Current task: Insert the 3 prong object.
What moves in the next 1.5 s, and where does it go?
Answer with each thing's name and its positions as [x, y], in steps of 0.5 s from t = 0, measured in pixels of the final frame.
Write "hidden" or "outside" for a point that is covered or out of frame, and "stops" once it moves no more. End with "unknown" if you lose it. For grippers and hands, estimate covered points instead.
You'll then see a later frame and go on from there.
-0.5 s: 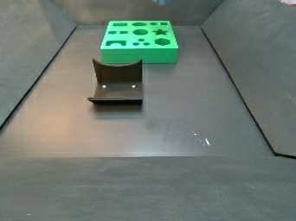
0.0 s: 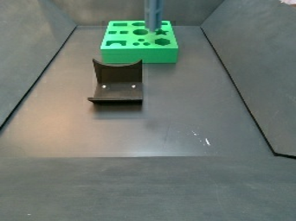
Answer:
blue three-prong object: [154, 13] [143, 20] [140, 21] [143, 21]

